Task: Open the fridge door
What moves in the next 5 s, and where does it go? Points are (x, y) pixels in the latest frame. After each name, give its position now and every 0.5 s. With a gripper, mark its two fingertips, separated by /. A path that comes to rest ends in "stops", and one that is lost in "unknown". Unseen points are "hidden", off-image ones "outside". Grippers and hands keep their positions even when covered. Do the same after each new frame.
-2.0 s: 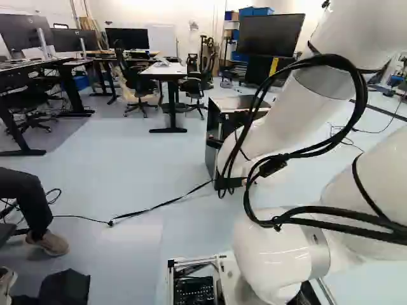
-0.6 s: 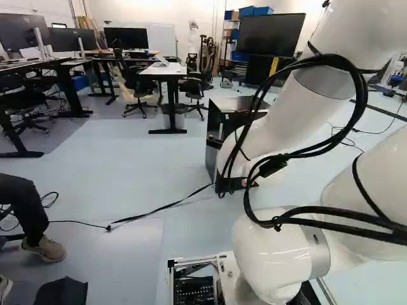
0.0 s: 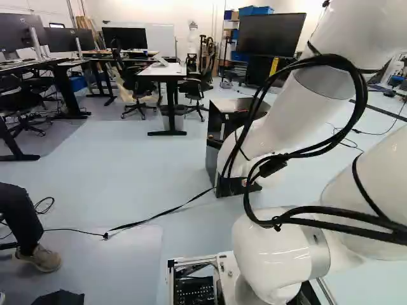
black strap: (162, 214) (161, 219) (161, 223) stops
robot gripper: (240, 117)/(259, 118) (240, 117)/(259, 118) (240, 117)/(259, 118) (240, 116)/(259, 117) (237, 113)/(255, 116) (233, 109)/(250, 115) (231, 106)/(246, 114) (231, 103)/(243, 114) (235, 102)/(243, 115) (241, 102)/(246, 116) (245, 103)/(249, 117)

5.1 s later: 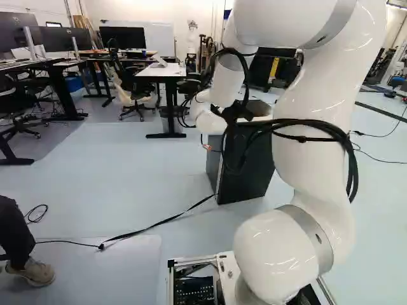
robot gripper: (245, 103)/(249, 118) (244, 105)/(247, 119) (242, 109)/(244, 123) (240, 111)/(241, 126) (238, 111)/(239, 126) (237, 111)/(238, 127) (237, 112)/(238, 128) (238, 113)/(239, 129) (239, 114)/(239, 130) (240, 115)/(241, 133) (242, 117)/(243, 134)

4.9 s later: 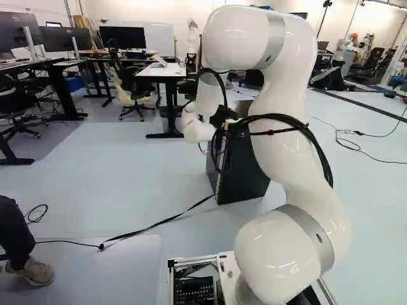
black mini fridge door: (251, 161) (251, 161) (251, 161) (252, 165) (256, 171) (263, 177) (270, 181) (274, 182) (276, 183) (279, 183) (287, 183)
black strap: (161, 223) (161, 223) (161, 223) (161, 223) (165, 224) (171, 228) (177, 237) (179, 245) (180, 244) (181, 244) (186, 247)
robot gripper: (242, 117)/(242, 134) (244, 118)/(244, 135) (246, 119)/(246, 136) (253, 126)/(254, 144) (265, 139)/(263, 157) (278, 156)/(275, 174) (289, 166)/(286, 186) (294, 165)/(290, 184) (296, 155)/(293, 173) (299, 145)/(295, 163) (309, 138)/(305, 155)

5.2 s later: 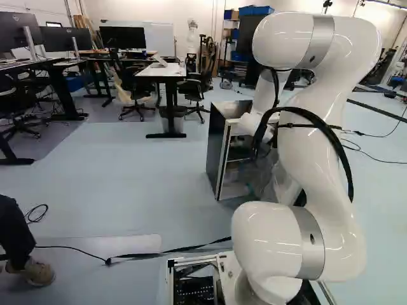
black mini fridge door: (290, 184) (298, 183) (302, 182) (305, 182) stops
black strap: (188, 248) (194, 251) (203, 252) (210, 254) stops
robot gripper: (313, 135)/(309, 152) (321, 132)/(317, 149) (327, 132)/(323, 148) (331, 132)/(327, 148) (326, 133)/(322, 149) (321, 133)/(317, 150) (313, 132)/(310, 149) (307, 131)/(304, 148) (305, 130)/(304, 146) (302, 126)/(302, 143) (296, 121)/(298, 137)

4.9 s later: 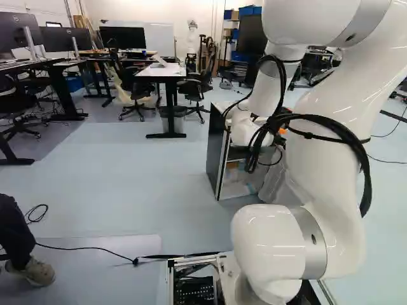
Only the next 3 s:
robot gripper: (298, 122)/(300, 139) (287, 118)/(292, 133) (275, 115)/(285, 127) (263, 112)/(276, 121) (250, 112)/(267, 118) (243, 115)/(261, 118) (240, 116)/(259, 118)

